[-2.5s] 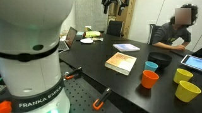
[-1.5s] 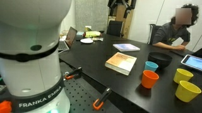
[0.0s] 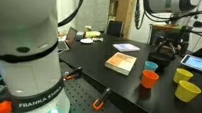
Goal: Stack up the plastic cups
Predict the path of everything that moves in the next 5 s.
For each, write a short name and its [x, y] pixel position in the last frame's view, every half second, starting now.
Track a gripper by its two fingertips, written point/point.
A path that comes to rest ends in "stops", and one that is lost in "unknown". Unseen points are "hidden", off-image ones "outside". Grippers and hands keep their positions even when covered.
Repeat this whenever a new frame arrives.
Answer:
blue plastic cup: [151, 68] [151, 68] [151, 68] [151, 68] [151, 68] [151, 67] [152, 66] [161, 65] [175, 64] [186, 64] [188, 66]
gripper: [173, 60]/[158, 54] [173, 67]/[161, 60] [168, 71]/[157, 63] [164, 72]/[154, 65] [159, 72]/[152, 67] [155, 70]/[154, 69] [155, 69]/[154, 68] [167, 64]/[167, 63] [185, 63]/[184, 62] [195, 64]/[194, 64] [197, 67]/[196, 67]

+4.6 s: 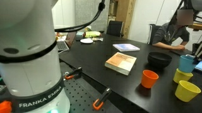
blue plastic cup: [187, 64] [188, 66] [187, 67] [185, 70] [183, 73] stops
gripper: [195, 64]/[195, 64] [197, 68]/[196, 67] [196, 67]/[195, 66] [192, 69]/[190, 68] [201, 68]/[191, 63] [191, 66]/[178, 59] [181, 74]/[170, 66] [183, 80]/[172, 71] [182, 83]/[171, 74] [188, 86]/[175, 76] [190, 87]/[177, 78]

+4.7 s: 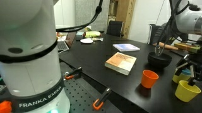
yellow plastic cup: [187, 91] [187, 91] [185, 90] [182, 89] [192, 80] [198, 65] [195, 62] [192, 64] [188, 68] [185, 71] [185, 71]
gripper: [190, 85]/[177, 76] [188, 88]/[176, 79] [182, 85]/[178, 82] [178, 83]/[177, 82] [188, 75]/[187, 75] [196, 60]/[195, 60] [192, 58]/[191, 57] [188, 59]/[187, 59] [185, 61]/[184, 60] [190, 60]/[181, 57] [189, 57]/[176, 53]

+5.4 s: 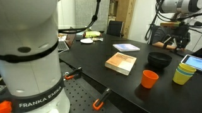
orange plastic cup: [150, 79] [150, 79] [150, 79] [150, 79] [150, 79] [150, 79] [150, 79] [150, 79] [153, 77] [167, 69] [184, 62]
gripper: [175, 54]/[165, 50] [166, 55]/[157, 51] [154, 59]/[148, 54] [145, 64]/[140, 59] [146, 66]/[142, 60] [151, 72]/[147, 66] [151, 77]/[148, 71] [149, 77]/[148, 75] [148, 75]/[148, 75] [164, 69]/[164, 69] [182, 57]/[182, 57]

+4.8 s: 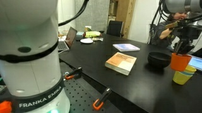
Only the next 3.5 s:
orange plastic cup: [180, 62] [191, 61] [192, 60] [192, 60] [191, 62] [188, 67] [187, 69] [187, 69]
gripper: [176, 61]/[176, 61] [188, 59]/[187, 59] [192, 60]/[191, 60] [188, 59]/[188, 59] [187, 61]/[187, 61] [188, 60]/[184, 59] [189, 56]/[180, 54] [180, 50]/[170, 49]

